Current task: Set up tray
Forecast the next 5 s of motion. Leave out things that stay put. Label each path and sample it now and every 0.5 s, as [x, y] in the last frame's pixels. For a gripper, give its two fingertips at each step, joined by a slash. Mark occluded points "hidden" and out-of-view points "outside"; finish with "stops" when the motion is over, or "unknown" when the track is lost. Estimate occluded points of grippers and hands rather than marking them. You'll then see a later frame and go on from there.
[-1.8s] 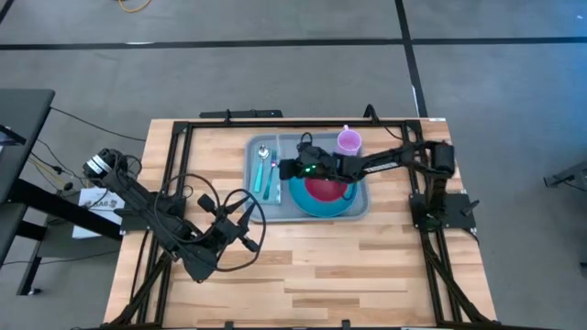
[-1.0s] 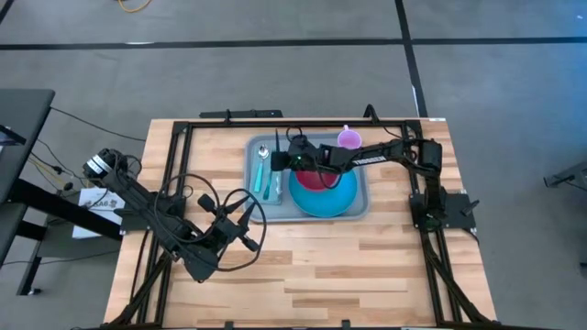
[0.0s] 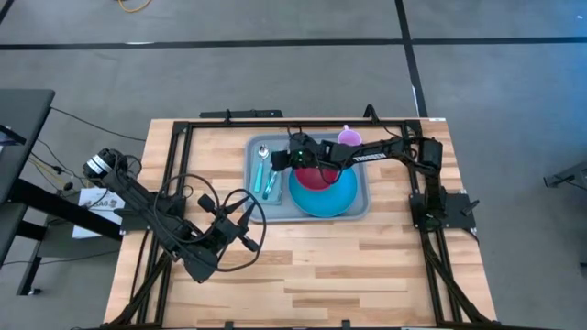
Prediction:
robot's left gripper: [251, 196]/[255, 200] [251, 196]/[255, 200] [254, 190]/[258, 194] [271, 164]/[275, 167] [277, 170]/[281, 173] [277, 175]/[280, 178] [275, 176]/[278, 179] [273, 177]/[276, 180] [273, 180]/[276, 183] [279, 181]/[280, 182] [274, 184]/[276, 184]
robot's right gripper: [275, 159]/[278, 158] [267, 171]/[271, 169] [290, 180]/[294, 176] [347, 201]/[351, 192] [368, 212]/[372, 203] [367, 222]/[371, 214] stops

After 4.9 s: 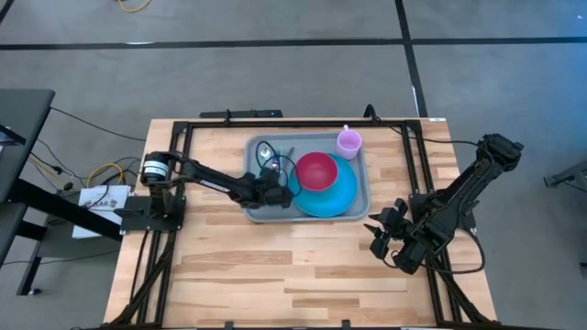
robot's right gripper: [365, 224]/[368, 217] [365, 224]/[368, 217] [365, 224]/[368, 217] [365, 224]/[369, 217] [362, 218]/[366, 211] [357, 212]/[361, 204] [352, 212]/[355, 204] stops

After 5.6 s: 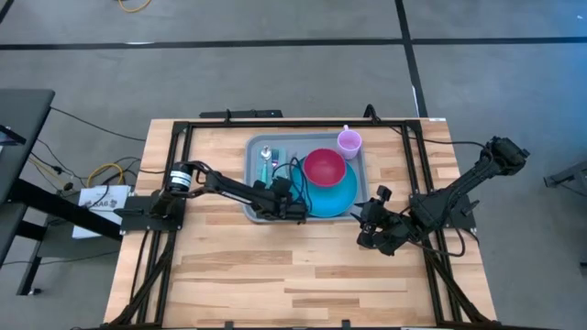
robot's left gripper: [279, 189]/[282, 191] [275, 193]/[277, 194] [273, 190]/[275, 191] [276, 191]/[280, 191] [275, 190]/[279, 191] [275, 187]/[279, 189] [282, 203]/[284, 207] [258, 220]/[260, 226] [228, 203]/[231, 207] [248, 217]/[247, 222] [241, 199]/[241, 203]
robot's right gripper: [351, 213]/[354, 205] [350, 214]/[353, 206] [350, 214]/[353, 206] [350, 214]/[353, 206] [350, 213]/[353, 206] [350, 213]/[353, 205] [343, 217]/[346, 209] [346, 227]/[347, 218] [384, 246]/[382, 236] [385, 252]/[383, 242] [408, 243]/[404, 232]

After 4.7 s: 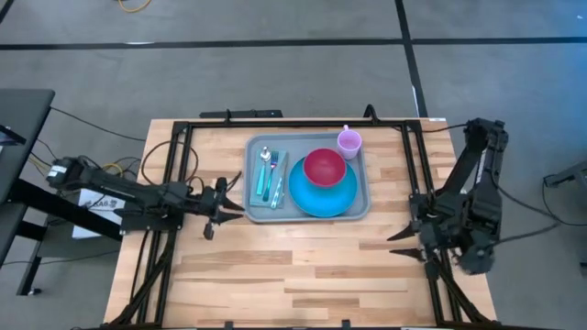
robot's left gripper: [246, 211]/[245, 216] [238, 200]/[237, 204] [235, 195]/[235, 199] [236, 196]/[235, 200] [238, 200]/[237, 205] [239, 196]/[238, 201] [239, 188]/[239, 192] [237, 192]/[238, 196] stops
robot's right gripper: [389, 251]/[387, 241] [410, 242]/[406, 232] [397, 232]/[395, 223] [393, 262]/[387, 252] [375, 245]/[370, 236] [369, 230]/[364, 222] [366, 221]/[362, 213] [366, 221]/[362, 213] [369, 217]/[365, 209] stops

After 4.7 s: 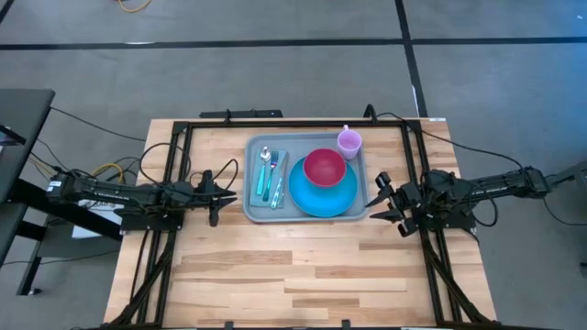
robot's left gripper: [236, 194]/[237, 198] [236, 194]/[237, 198] [236, 194]/[237, 198] [236, 194]/[237, 198] [233, 187]/[233, 191] [228, 183]/[229, 187] stops

